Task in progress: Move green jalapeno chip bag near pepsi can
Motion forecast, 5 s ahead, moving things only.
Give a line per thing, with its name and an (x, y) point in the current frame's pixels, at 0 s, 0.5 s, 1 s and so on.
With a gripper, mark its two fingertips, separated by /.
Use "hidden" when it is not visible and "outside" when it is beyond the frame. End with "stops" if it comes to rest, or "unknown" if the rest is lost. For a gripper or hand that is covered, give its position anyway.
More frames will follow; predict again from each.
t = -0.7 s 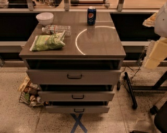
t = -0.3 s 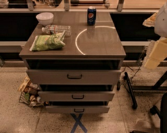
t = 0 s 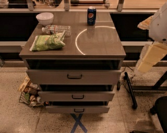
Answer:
robot gripper: (138, 73)/(138, 26) (115, 76)/(120, 32) (99, 76)/(109, 34) (86, 74)/(100, 36) (77, 69)/(93, 36) (71, 63)/(87, 35) (62, 52)/(81, 33) (52, 48)/(68, 32) (46, 46)/(60, 32) (42, 47)/(54, 33) (42, 49)/(53, 35)

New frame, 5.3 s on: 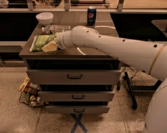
green jalapeno chip bag: (47, 42) (42, 42) (45, 43) (51, 44) (58, 45) (71, 40) (83, 35) (92, 30) (93, 28) (91, 26) (90, 27)
robot gripper: (43, 49)/(53, 36) (47, 44)/(51, 38) (52, 42)/(55, 39) (59, 42)/(61, 39) (67, 41)/(68, 38) (79, 37)/(80, 34) (91, 33)/(91, 30) (99, 29)/(99, 26) (100, 25)/(100, 23) (97, 24)/(98, 21) (92, 26)/(95, 21)

